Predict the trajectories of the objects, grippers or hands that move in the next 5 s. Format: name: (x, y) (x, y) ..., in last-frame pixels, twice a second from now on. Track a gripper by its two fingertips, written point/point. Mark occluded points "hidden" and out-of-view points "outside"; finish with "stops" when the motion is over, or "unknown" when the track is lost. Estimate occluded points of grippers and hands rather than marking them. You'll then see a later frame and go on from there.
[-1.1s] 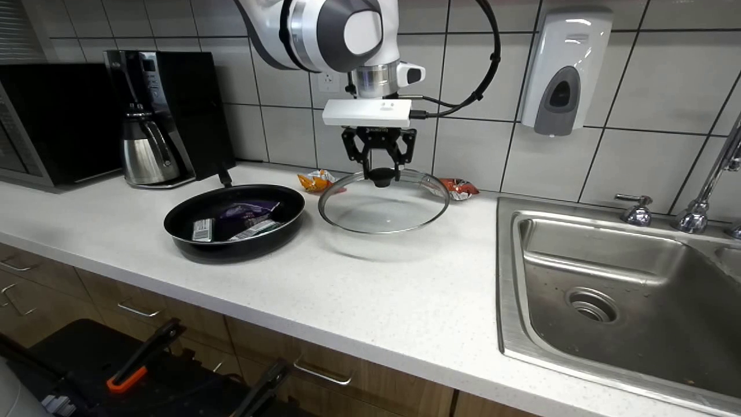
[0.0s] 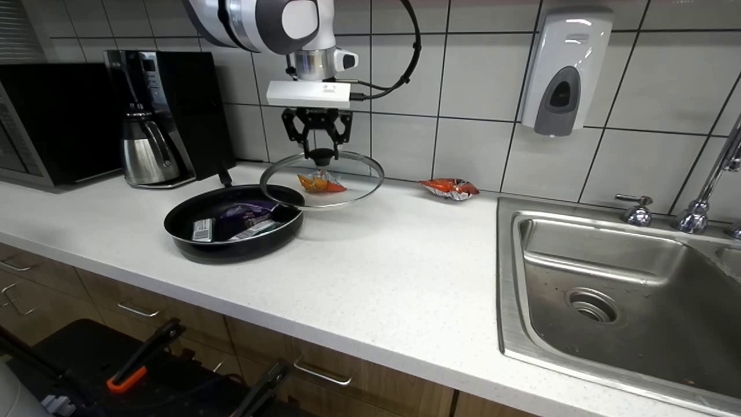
glass lid with black knob: (322, 180) (295, 178) (267, 177) (250, 188) (244, 194) (240, 197) (236, 203) (233, 206) stops
gripper: (335, 159)/(309, 158) (309, 157)/(284, 156) (282, 157)/(256, 157) (263, 167)/(236, 168) (259, 173)/(231, 175) (256, 175)/(227, 177) (252, 180)/(223, 182) (249, 182)/(220, 184) stops

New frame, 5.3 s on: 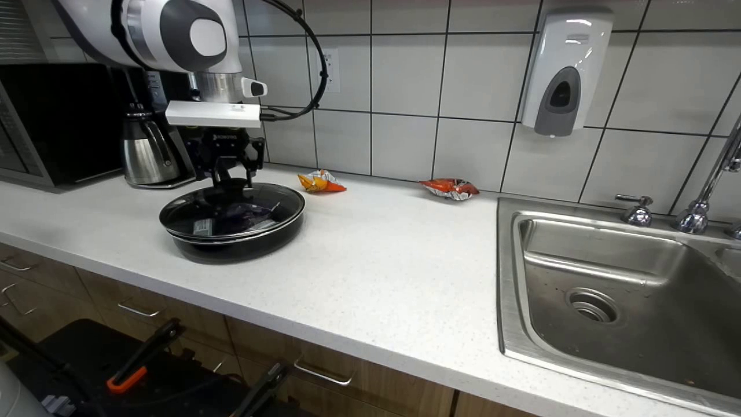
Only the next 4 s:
gripper: (248, 187)/(219, 188) (249, 186)/(218, 187) (261, 168)/(218, 169) (276, 151)/(234, 152) (291, 138)/(249, 138) (293, 127)/(251, 128) (295, 131)/(252, 130) stops

